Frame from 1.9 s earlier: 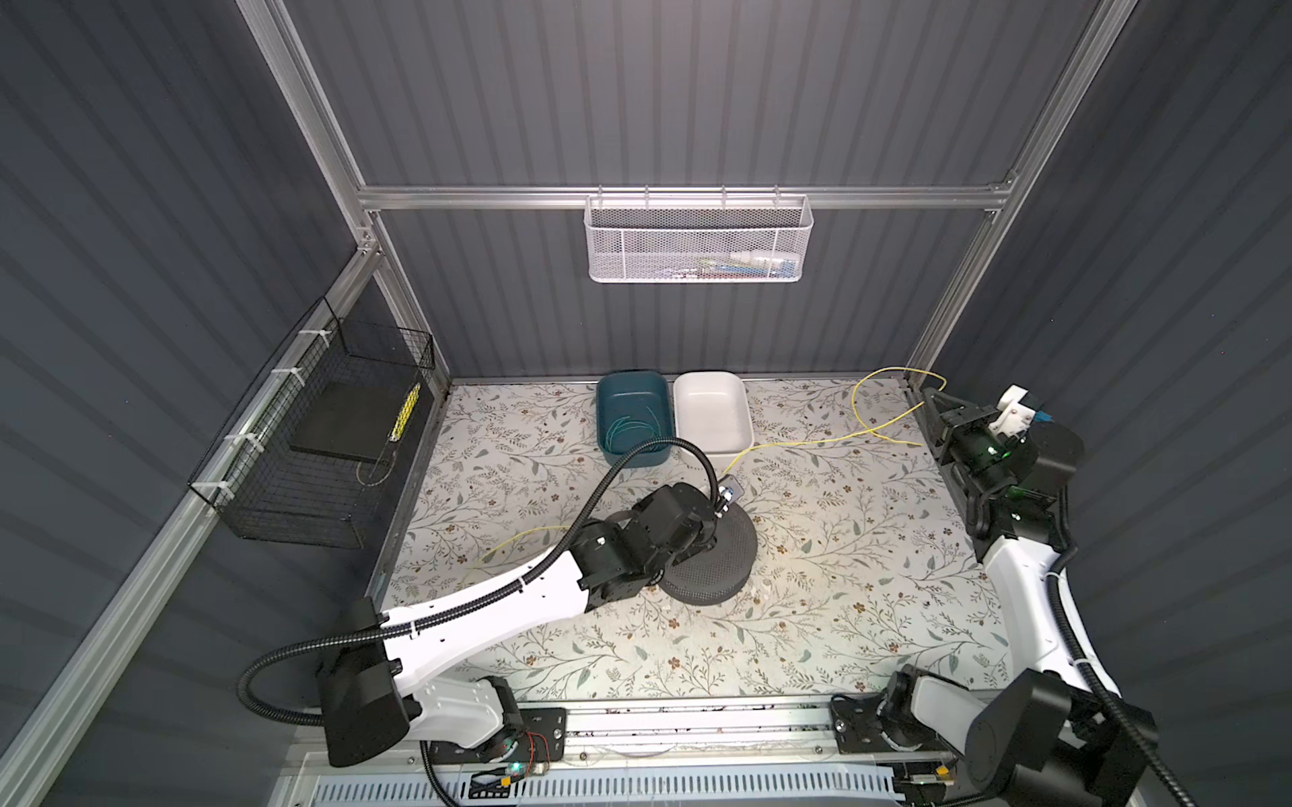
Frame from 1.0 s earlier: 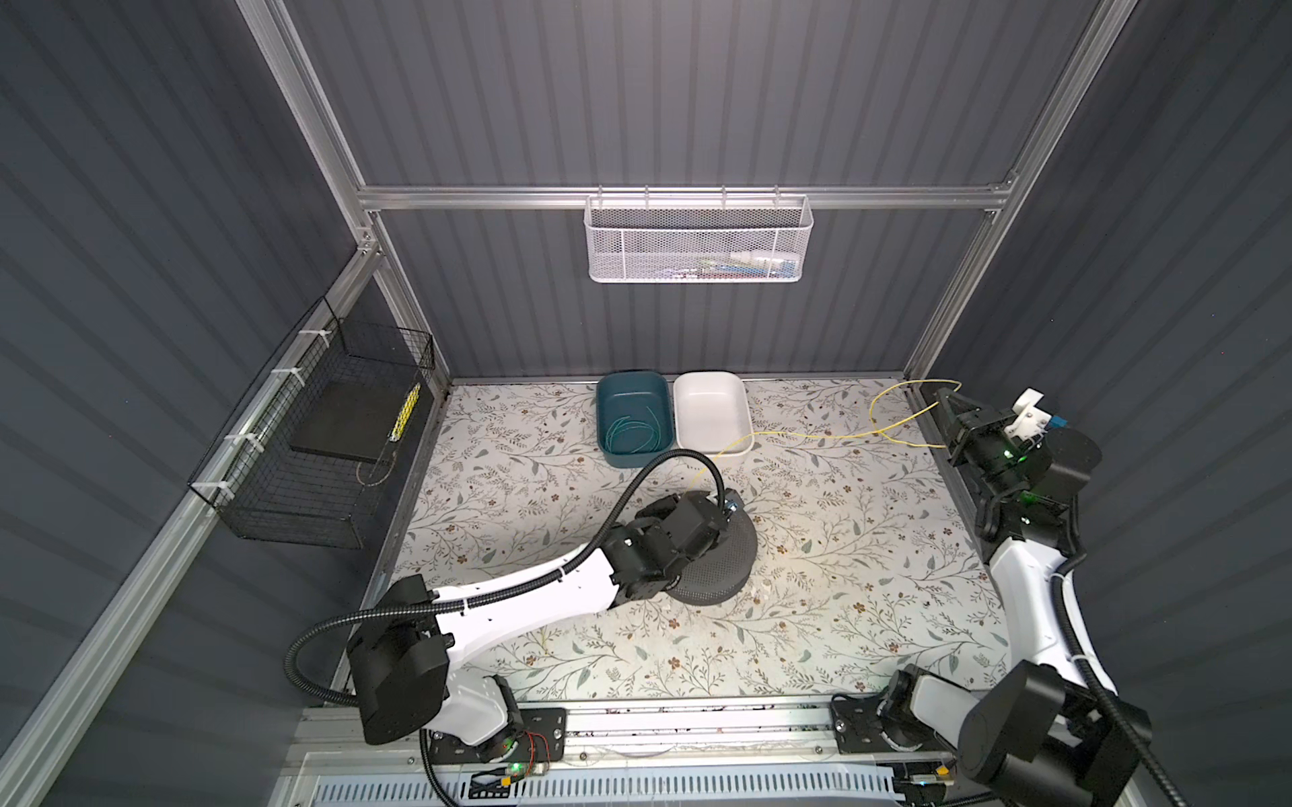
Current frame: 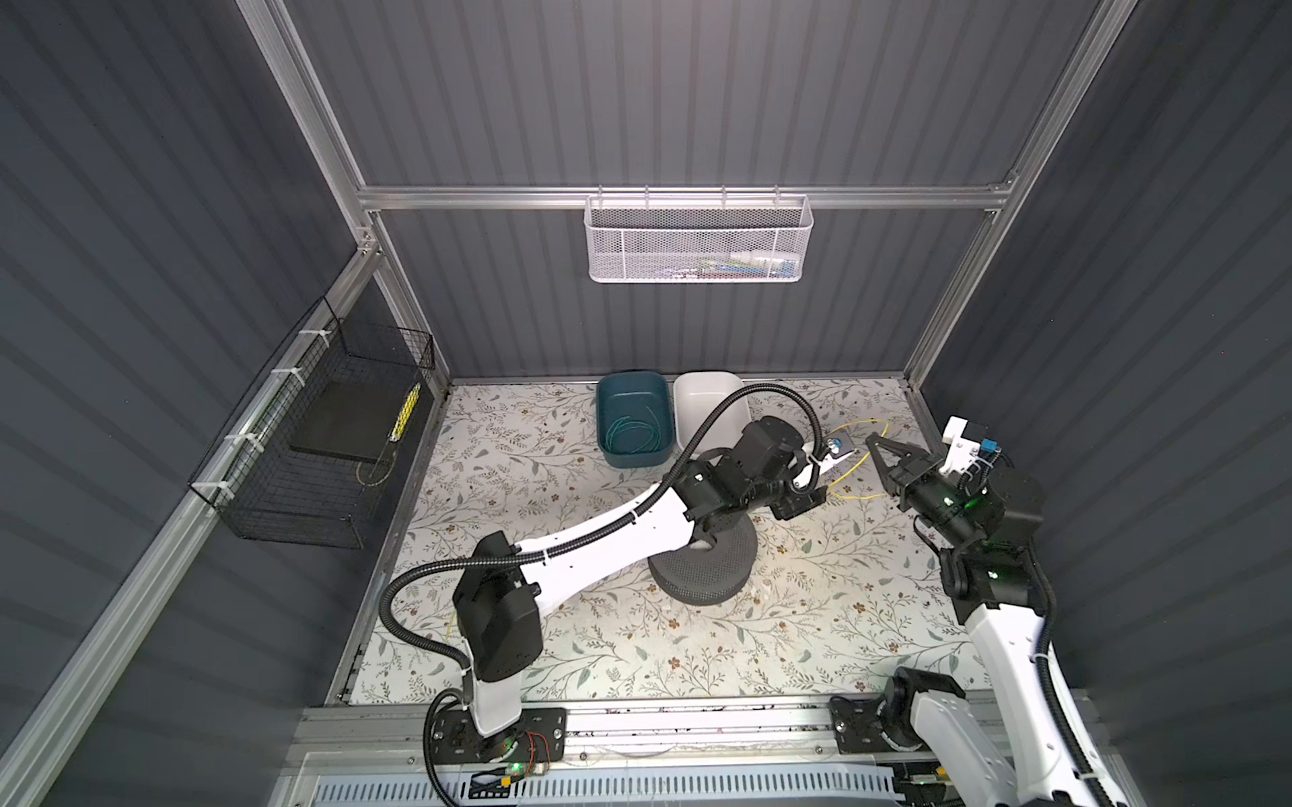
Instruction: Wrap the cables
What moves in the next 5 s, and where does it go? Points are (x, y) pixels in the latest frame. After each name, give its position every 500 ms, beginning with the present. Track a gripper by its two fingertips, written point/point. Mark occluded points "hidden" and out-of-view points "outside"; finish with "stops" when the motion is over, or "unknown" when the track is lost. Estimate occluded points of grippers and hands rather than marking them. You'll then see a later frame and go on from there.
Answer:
yellow cable: (808, 476) (750, 499) (724, 510) (706, 517) (659, 531) (675, 516) (680, 511) (684, 511) (689, 518) stops
left gripper: (824, 486)/(826, 494) (842, 480)/(844, 489) (850, 478)/(852, 486) (842, 476)/(845, 484) (816, 464)/(822, 471) (810, 451)/(816, 457) (806, 452)/(812, 458) (788, 465)/(794, 471) (752, 499)/(758, 506) (743, 519)/(749, 525) (739, 523)/(745, 529)
right gripper: (870, 434)/(868, 442) (867, 445)/(864, 455) (863, 450)/(859, 462) (866, 449)/(862, 462) (879, 446)/(875, 454) (831, 459)/(829, 467) (825, 448)/(823, 456) (843, 430)/(841, 438) (909, 385)/(907, 394) (945, 358)/(943, 368) (947, 355)/(945, 367)

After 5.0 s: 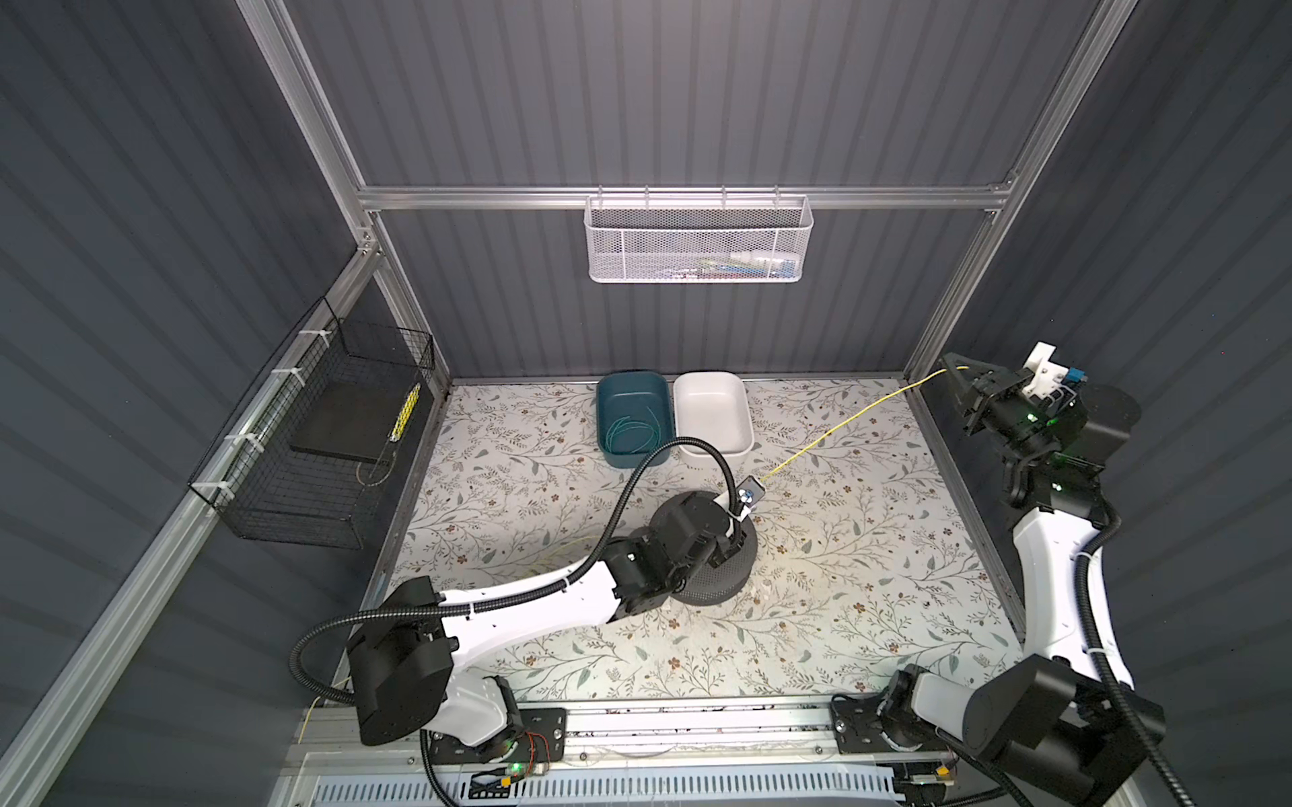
yellow cable: (694, 527) (682, 533) (595, 569) (616, 549) (630, 542) (660, 525) (693, 501) (698, 495) (705, 473) (711, 452) (713, 428)
left gripper: (739, 523)/(745, 529) (727, 523)/(733, 529) (749, 500)/(755, 506) (769, 490)/(775, 496) (775, 495)/(781, 501) (748, 502)/(753, 508) (645, 522)/(648, 528) (606, 520)/(610, 526) (605, 502)/(611, 507) (608, 492)/(614, 496) (624, 484)/(630, 488)
right gripper: (947, 355)/(945, 367) (947, 363)/(945, 383) (943, 410)/(939, 436) (818, 434)/(820, 458) (795, 467)/(795, 481) (785, 458)/(787, 466) (785, 439)/(786, 445) (788, 435)/(788, 441) (806, 422)/(807, 429) (820, 383)/(822, 391) (834, 381)/(842, 412)

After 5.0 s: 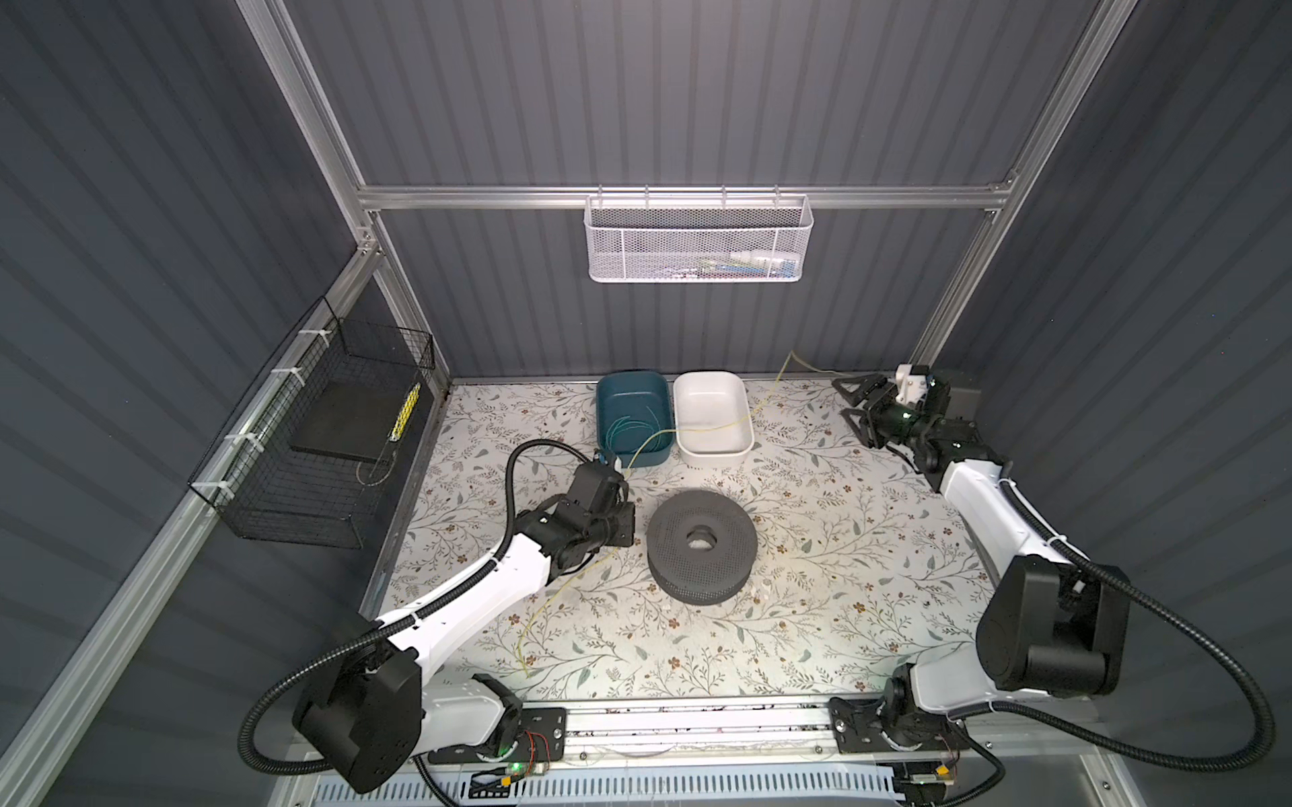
yellow cable: (713, 428) (719, 428) (723, 424) (728, 420) (733, 416) (772, 429) (784, 432) (788, 435) (799, 442) (813, 401) (825, 371)
left gripper: (624, 484)/(630, 488) (656, 478)/(662, 482) (654, 486)/(659, 490) (652, 493)/(655, 498) (650, 500)/(652, 506) (608, 531)/(608, 537) (611, 549)/(611, 555) (613, 546)/(613, 553) (632, 525)/(632, 531) (645, 496)/(645, 504) (659, 483)/(659, 492)
right gripper: (834, 381)/(842, 412) (729, 442)/(735, 454) (719, 437)/(724, 448) (710, 432)/(713, 442) (701, 428)/(702, 436) (752, 420)/(754, 426) (766, 422)/(766, 429) (771, 424)/(771, 431) (790, 417)/(791, 425) (767, 442)/(775, 459) (697, 461)/(708, 478)

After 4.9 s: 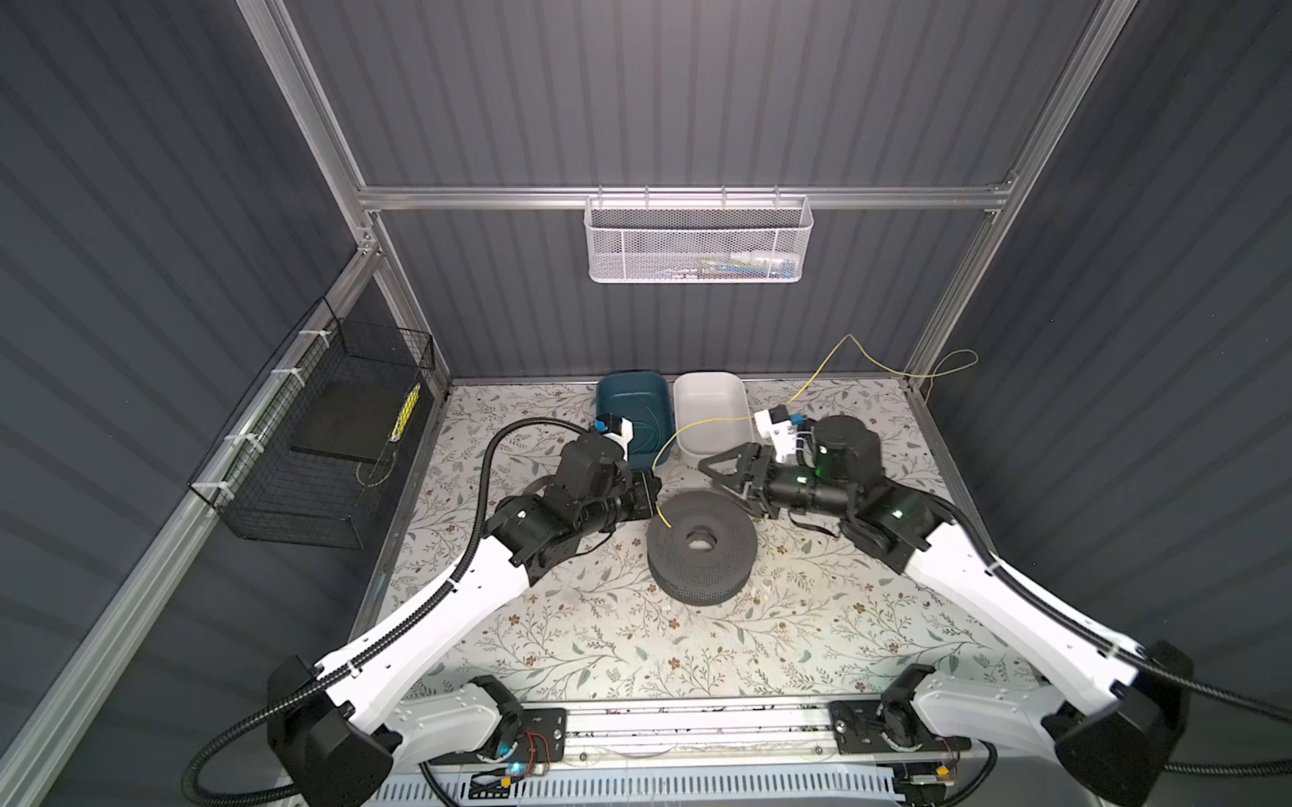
yellow cable: (824, 369) (830, 380) (836, 391) (841, 402) (848, 406) (851, 407) (852, 408) (853, 409) (843, 392) (840, 389) (863, 395)
left gripper: (658, 480)/(658, 488) (664, 496)/(662, 507) (669, 511)/(665, 525) (684, 513)/(680, 526) (693, 514)/(690, 523) (694, 532)/(691, 540) (698, 541)/(694, 549) (701, 536)/(697, 544) (701, 528)/(697, 536) (699, 528)/(695, 536) (671, 538)/(668, 550)
right gripper: (698, 462)/(711, 480) (689, 456)/(697, 469) (680, 449)/(683, 458) (678, 449)/(679, 456) (687, 451)/(689, 457) (697, 469)/(699, 475) (701, 474)/(702, 480) (702, 462)/(702, 468) (696, 468)/(698, 474) (696, 472)/(698, 478) (721, 474)/(723, 480)

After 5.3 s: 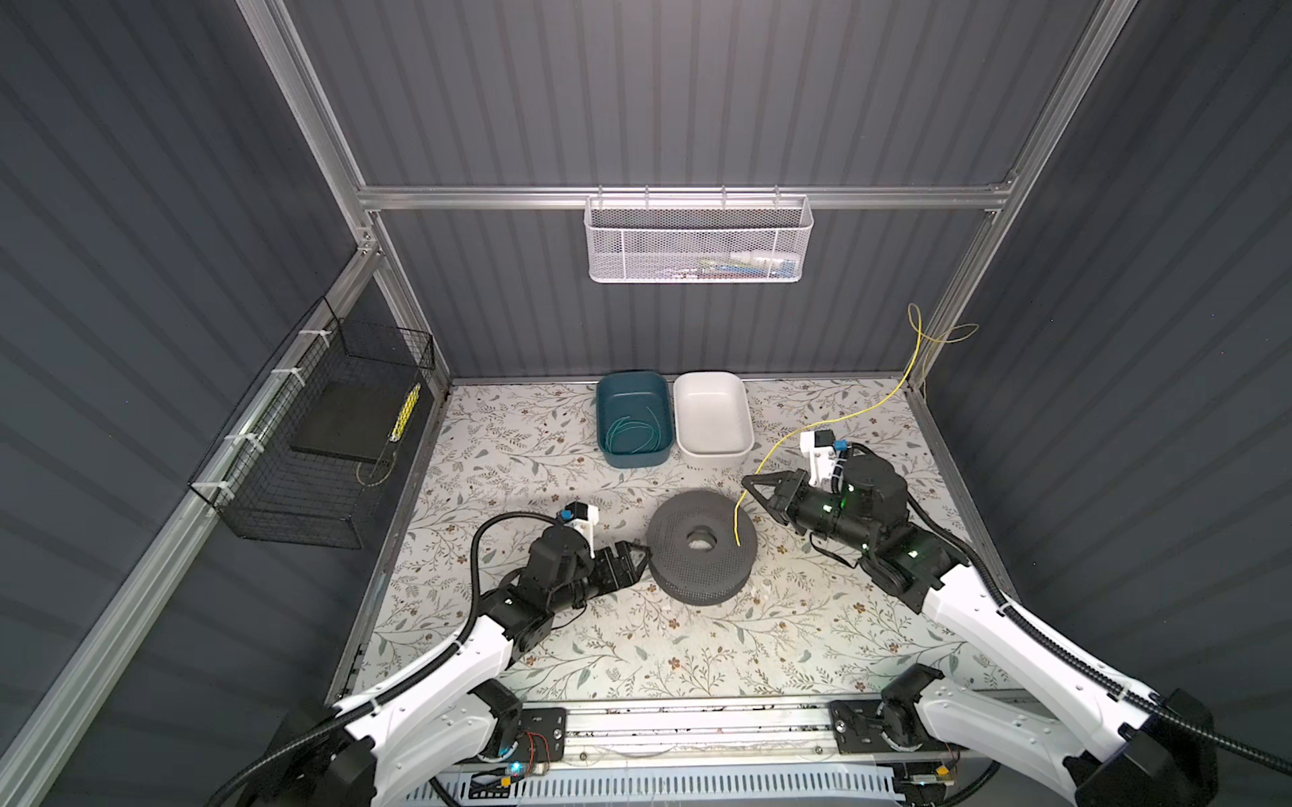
dark grey spool: (701, 547) (701, 547) (700, 546) (689, 531) (647, 492) (646, 501) (659, 496) (663, 496) (664, 497) (662, 501) (661, 508)
left gripper: (648, 547)/(646, 561) (663, 545)/(661, 555) (674, 544)/(672, 552) (670, 529)/(666, 537) (656, 490)/(642, 494) (670, 502)/(657, 504) (685, 500)/(673, 502) stops

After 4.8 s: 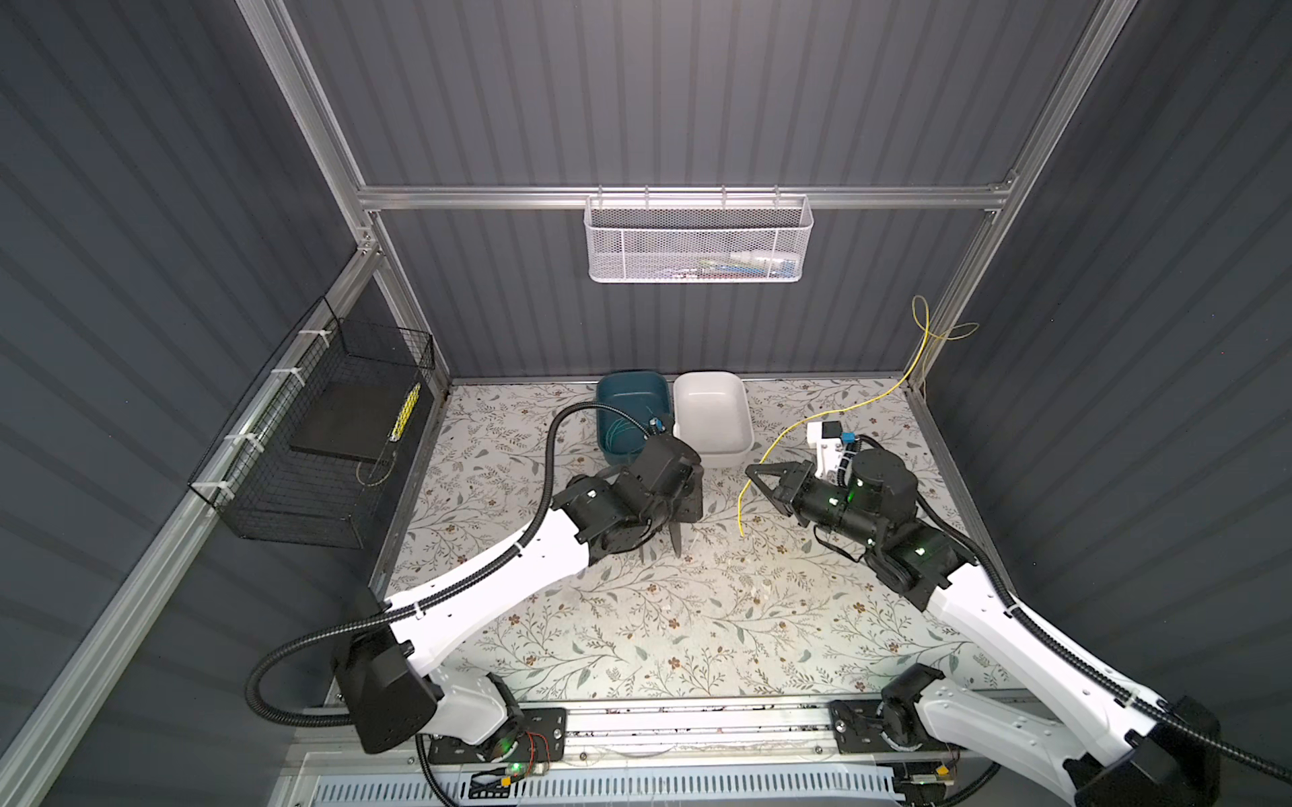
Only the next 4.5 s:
yellow cable: (888, 391) (872, 389) (872, 389) (872, 389) (862, 388) (819, 380) (803, 375) (797, 375) (805, 385) (805, 389)
dark grey spool: (662, 504) (660, 512) (660, 518) (662, 523) (662, 525) (662, 529) stops
left gripper: (686, 498)/(674, 500) (674, 504)/(662, 506) (674, 508)/(660, 510) (676, 513)/(660, 513) (672, 517)/(656, 517) (655, 529)/(643, 529) stops
right gripper: (745, 466)/(745, 472) (731, 468)/(731, 474) (731, 468)/(731, 474) (731, 467)/(731, 473) (720, 466)/(720, 472) (671, 465)/(673, 471) (646, 470)/(648, 476) (646, 476)/(648, 482) stops

